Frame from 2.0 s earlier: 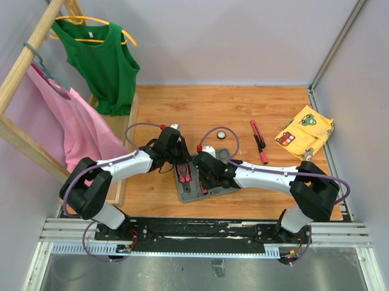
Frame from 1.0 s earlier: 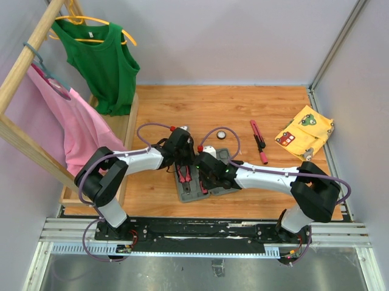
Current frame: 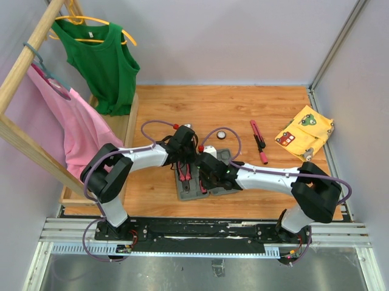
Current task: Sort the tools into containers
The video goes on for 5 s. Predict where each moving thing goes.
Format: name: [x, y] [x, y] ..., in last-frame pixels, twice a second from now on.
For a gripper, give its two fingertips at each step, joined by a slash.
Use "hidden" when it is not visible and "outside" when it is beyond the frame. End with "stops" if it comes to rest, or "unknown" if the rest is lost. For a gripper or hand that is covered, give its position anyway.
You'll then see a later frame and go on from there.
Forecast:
pink-handled pliers: [185, 176] [185, 176] [185, 175] [185, 174] [185, 178] [183, 183] [181, 186] [182, 185] [183, 185] [184, 184] [186, 182]
robot's left gripper: [197, 160]/[198, 160] [197, 160]/[198, 160] [198, 160]/[199, 160] [199, 160]/[199, 160] [196, 164]/[197, 164] [192, 167]/[193, 167] [188, 167]/[191, 166] [176, 158]/[180, 157] [165, 174]/[170, 173] [166, 177]/[171, 176] [172, 168]/[176, 167]
robot's right gripper: [202, 185]/[204, 184] [202, 185]/[204, 184] [202, 184]/[203, 184] [203, 184]/[204, 184] [202, 189]/[204, 188] [201, 192]/[203, 191] [201, 192]/[202, 192] [200, 186]/[204, 184] [200, 176]/[204, 175] [202, 181]/[206, 179] [203, 180]/[208, 179]

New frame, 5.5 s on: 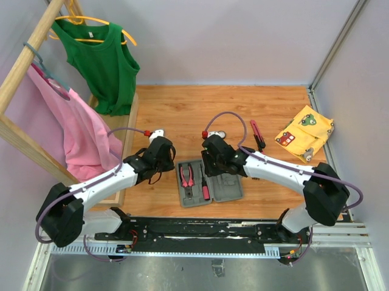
pink-handled screwdriver: [260, 149] [260, 149] [260, 149] [260, 149] [260, 149] [260, 149] [260, 149] [260, 149] [260, 147] [261, 144] [255, 133]
robot's left gripper: [168, 163]/[173, 163] [164, 164]/[169, 163] [163, 167]/[168, 167] [164, 168]/[168, 167] [164, 168]/[168, 168] [162, 164]/[168, 163] [163, 159]/[171, 158] [164, 153]/[174, 153] [164, 151]/[174, 151] [158, 150]/[169, 150] [155, 150]/[166, 149]
robot's right gripper: [206, 172]/[211, 170] [198, 165]/[202, 164] [198, 167]/[200, 166] [199, 167]/[201, 166] [200, 164]/[202, 163] [228, 154]/[232, 153] [260, 156]/[266, 157] [262, 160]/[269, 161] [260, 159]/[266, 159] [260, 156]/[264, 156] [252, 144]/[256, 145]

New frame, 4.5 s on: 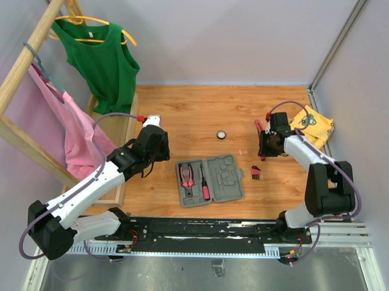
pink-handled screwdriver: [261, 144] [254, 132] [234, 136] [221, 136] [216, 145] [213, 165] [205, 176] [202, 178] [202, 177] [203, 175] [202, 165]
pink shirt on a teal hanger: [74, 127] [72, 127] [69, 127] [70, 127] [70, 127] [69, 127] [71, 127] [76, 126] [82, 124] [81, 128] [81, 127]
robot's left gripper: [158, 150]/[168, 150] [155, 150]/[166, 149] [156, 148]/[167, 148] [158, 151]/[170, 151] [157, 150]/[168, 150] [155, 146]/[167, 145] [164, 144]/[177, 146] [182, 162]/[193, 169] [194, 176]/[201, 183] [200, 184]/[201, 185] [200, 183]/[200, 183]
robot's right gripper: [260, 154]/[264, 155] [251, 144]/[255, 144] [232, 149]/[236, 149] [221, 147]/[226, 145] [219, 153]/[222, 149] [218, 170]/[219, 165] [212, 181]/[211, 176] [212, 170]/[211, 166] [213, 168]/[211, 164] [213, 167]/[212, 164] [214, 171]/[211, 164]

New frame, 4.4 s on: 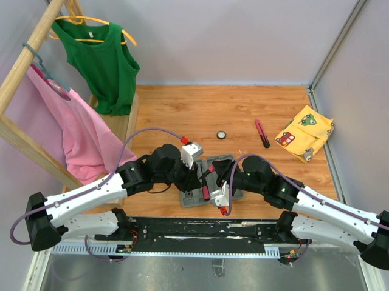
pink-handled screwdriver: [203, 176] [202, 166] [201, 156] [199, 145] [200, 135] [204, 131] [204, 132] [200, 130] [201, 137] [201, 146] [202, 150]
robot's left gripper: [200, 184]/[202, 186] [200, 183]/[200, 183] [198, 175]/[198, 175] [199, 156]/[199, 156] [201, 142]/[201, 142] [208, 142]/[209, 142] [208, 142]/[209, 142] [203, 137]/[203, 137] [203, 148]/[203, 148] [202, 159]/[202, 159] [202, 164]/[202, 164]
robot's right gripper: [213, 167]/[212, 164] [214, 170]/[211, 164] [216, 173]/[215, 164] [220, 167]/[227, 155] [218, 164]/[230, 160] [208, 161]/[218, 161] [210, 160]/[219, 161] [213, 160]/[222, 161] [213, 155]/[221, 157] [210, 145]/[216, 147] [203, 144]/[208, 146]

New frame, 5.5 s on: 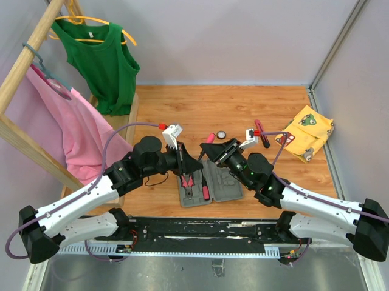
pink-handled screwdriver: [203, 152] [212, 154] [223, 157] [224, 162] [212, 162] [202, 163] [198, 169] [198, 175] [198, 180] stops
robot's left gripper: [202, 166]/[202, 166] [195, 162]/[204, 166] [188, 144]/[201, 147] [170, 136]/[183, 136] [154, 132]/[169, 133] [148, 136]/[164, 136] [141, 136]/[157, 135] stops
robot's right gripper: [202, 144]/[204, 145] [207, 144]/[209, 145] [222, 147]/[226, 147] [223, 152]/[227, 151] [208, 154]/[212, 153] [197, 154]/[201, 153] [193, 163]/[197, 162] [192, 169]/[196, 168] [195, 173]/[199, 173] stops

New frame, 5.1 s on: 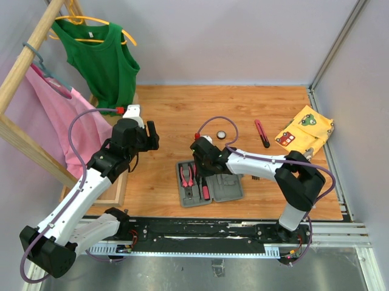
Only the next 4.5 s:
robot's left gripper: [141, 137]/[158, 136] [142, 137]/[158, 136] [142, 137]/[158, 136] [143, 137]/[159, 137] [143, 137]/[159, 137] [143, 137]/[159, 137] [144, 138]/[159, 137] [161, 150]/[174, 148] [174, 153]/[184, 153] [182, 161]/[189, 162]
robot's right gripper: [196, 175]/[200, 174] [195, 176]/[198, 175] [195, 176]/[198, 175] [195, 179]/[198, 178] [196, 177]/[199, 176] [195, 173]/[198, 172] [198, 180]/[201, 179] [196, 180]/[200, 179] stops

